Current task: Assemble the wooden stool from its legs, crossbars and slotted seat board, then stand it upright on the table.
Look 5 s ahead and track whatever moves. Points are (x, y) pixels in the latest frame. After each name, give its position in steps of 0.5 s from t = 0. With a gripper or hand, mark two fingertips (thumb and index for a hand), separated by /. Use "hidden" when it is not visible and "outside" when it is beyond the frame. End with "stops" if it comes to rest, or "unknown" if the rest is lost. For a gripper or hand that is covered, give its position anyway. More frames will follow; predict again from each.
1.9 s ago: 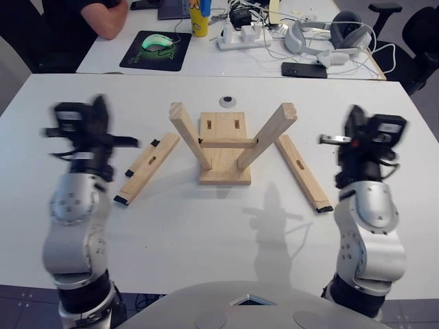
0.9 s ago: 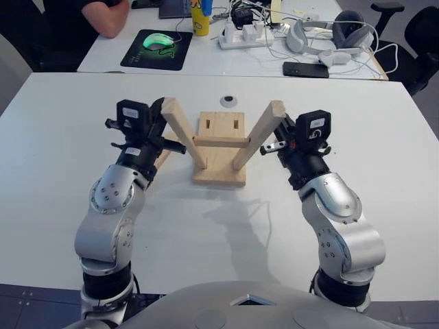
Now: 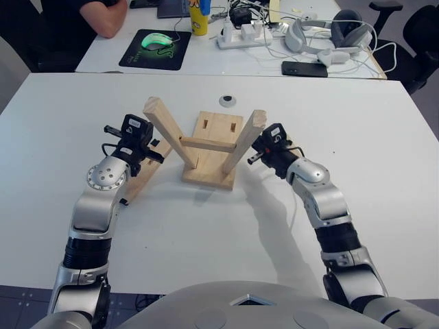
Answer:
wooden seat board with two legs attached: (209, 144) (187, 160) (186, 163) (187, 164) (186, 164) (189, 153) (202, 159) (212, 163) (216, 165) (218, 165) (229, 162)
slotted wooden leg: (147, 169) (147, 169) (147, 169) (147, 169) (147, 169) (145, 165) (142, 164) stops
left gripper: (147, 123)/(151, 124) (115, 110)/(119, 111) (132, 123)/(134, 125) (146, 183)/(147, 185) (167, 197)/(168, 199) (158, 173)/(160, 175) (180, 156)/(183, 158) (181, 144)/(183, 146) (149, 142)/(150, 144) (173, 171)/(174, 173) (194, 171)/(195, 173)
right gripper: (250, 139)/(252, 137) (211, 188)/(213, 185) (244, 146)/(245, 144) (244, 142)/(246, 140) (241, 142)/(244, 140) (246, 155)/(247, 152) (231, 189)/(232, 186) (227, 201)/(229, 198) (242, 181)/(244, 179) (268, 181)/(270, 179) (262, 194)/(263, 192)

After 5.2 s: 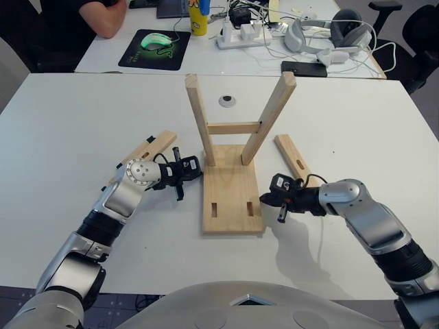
slotted wooden leg: (141, 163) (141, 163) (141, 163) (141, 163) (141, 163) (141, 163) (141, 163) (143, 164) (154, 169) stops
slotted wooden leg: (304, 173) (304, 173) (304, 173) (304, 173) (293, 178) (282, 182) (287, 182) stops
left gripper: (202, 171)/(204, 173) (200, 171)/(201, 173) (137, 110)/(145, 118) (118, 115)/(135, 124) (116, 115)/(134, 125) (118, 116)/(137, 126) (118, 129)/(135, 139) (109, 155)/(125, 162) (111, 146)/(127, 154) (115, 153)/(129, 160) (118, 163)/(132, 168)
right gripper: (259, 199)/(261, 197) (254, 191)/(257, 188) (293, 156)/(303, 150) (295, 166)/(313, 158) (284, 179)/(303, 172) (275, 184)/(294, 181) (289, 160)/(311, 161) (304, 141)/(326, 143) (299, 142)/(321, 143) (296, 141)/(318, 142) (294, 141)/(316, 141)

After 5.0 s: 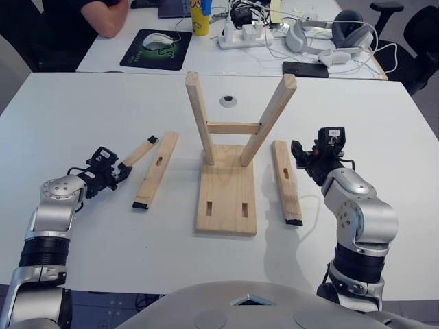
short wooden crossbar with black ends: (138, 153) (134, 150) (125, 118) (122, 2) (218, 4) (227, 15) (236, 25) (251, 32) (326, 35) (315, 127) (311, 139)
left gripper: (118, 163)/(132, 168) (120, 159)/(130, 163) (118, 124)/(127, 128) (125, 1)/(139, 4) (199, 10)/(216, 25) (206, 26)/(222, 41) (213, 41)/(228, 57) (203, 35)/(223, 59) (163, 6)/(193, 35) (146, 19)/(177, 40) (156, 27)/(185, 47)
right gripper: (294, 141)/(316, 141) (298, 134)/(321, 134) (302, 104)/(326, 103) (293, 0)/(324, 0) (257, 0)/(287, 0) (256, 0)/(280, 0) (256, 0)/(272, 0) (261, 0)/(276, 0) (334, 21)/(349, 21) (319, 109)/(330, 108) (314, 123)/(324, 122)

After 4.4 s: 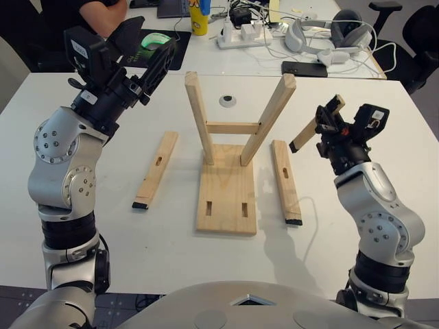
slotted wooden leg: (287, 182) (287, 182) (287, 182) (287, 182) (287, 184) (286, 186) (286, 188) (286, 189) (286, 191) stops
short wooden crossbar with black ends: (316, 124) (312, 137) (308, 149) (307, 156) (307, 157) (302, 162) (301, 165) (299, 164) (298, 167) stops
left gripper: (144, 17)/(175, 38) (154, 25)/(183, 46) (165, 34)/(192, 53) (165, 34)/(192, 53) (169, 35)/(196, 55) (178, 35)/(204, 56) (182, 36)/(207, 57) (182, 36)/(207, 57) (181, 35)/(207, 56) (181, 33)/(207, 54) (168, 33)/(195, 55)
right gripper: (320, 106)/(331, 105) (315, 120)/(325, 119) (310, 134)/(320, 133) (308, 141)/(318, 140) (308, 142)/(318, 141) (302, 148)/(311, 147) (299, 152)/(308, 151) (297, 151)/(305, 150) (295, 154)/(304, 153) (283, 171)/(300, 172) (299, 128)/(322, 125)

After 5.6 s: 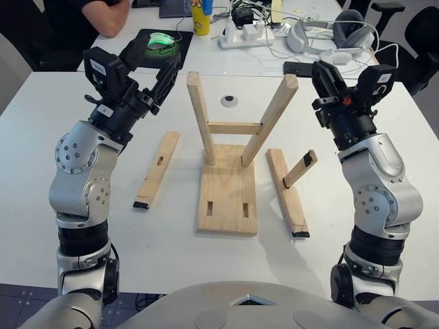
slotted wooden leg: (287, 193) (287, 193) (287, 193) (286, 190) (285, 189) (285, 189) (285, 187) (285, 185) (285, 185) (285, 185) (290, 170)
short wooden crossbar with black ends: (300, 169) (300, 169) (302, 170) (296, 169) (294, 169) (295, 170) (294, 169) (293, 167) (293, 167) (293, 167) (303, 152)
dark smartphone: hidden hidden hidden hidden (404, 12) (408, 23) (413, 25) (415, 24) (413, 23) hidden hidden
left gripper: (149, 33)/(180, 52) (147, 34)/(179, 52) (145, 36)/(177, 54) (143, 39)/(175, 55) (143, 40)/(174, 57) (146, 40)/(177, 58) (146, 43)/(176, 59) (136, 49)/(167, 63) (125, 53)/(156, 66) (132, 49)/(163, 64) (136, 35)/(168, 50)
right gripper: (315, 62)/(320, 61) (305, 97)/(309, 97) (298, 119)/(303, 117) (317, 80)/(322, 78) (319, 73)/(324, 71) (295, 113)/(299, 111) (313, 110)/(318, 108) (316, 139)/(325, 134) (291, 195)/(307, 184) (275, 195)/(296, 184) (282, 187)/(301, 180)
hand on the right: outside outside outside outside (409, 6)/(412, 11) (411, 15)/(415, 21) (416, 17)/(419, 24) (416, 16)/(419, 22) (414, 15)/(415, 22) (413, 14)/(405, 20) (413, 14)/(405, 20)

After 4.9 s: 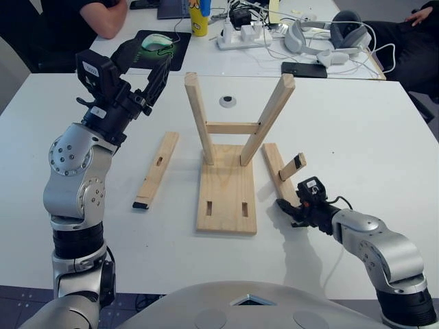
slotted wooden leg: (284, 185) (316, 111) (347, 38) (306, 54) (264, 71) (230, 84) (226, 84) (221, 84) (189, 79) (185, 103) (189, 128)
short wooden crossbar with black ends: (293, 167) (343, 95) (392, 23) (360, 35) (327, 47) (300, 58) (299, 63) (290, 63) (251, 60) (241, 94) (240, 128)
left gripper: (141, 38)/(171, 56) (119, 19)/(155, 28) (97, 0)/(139, 0) (142, 2)/(167, 0) (186, 5)/(195, 0) (220, 10)/(218, 4) (215, 27)/(221, 23) (210, 30)/(217, 27) (172, 27)/(179, 23) (178, 56)/(184, 61) (193, 86)/(198, 101)
right gripper: (276, 200)/(295, 193) (306, 133)/(327, 130) (335, 66)/(359, 66) (304, 89)/(323, 85) (273, 111)/(288, 103) (248, 131)/(260, 118) (249, 136)/(260, 122) (250, 146)/(261, 128) (260, 195)/(268, 171) (247, 214)/(252, 189) (230, 222)/(235, 197)

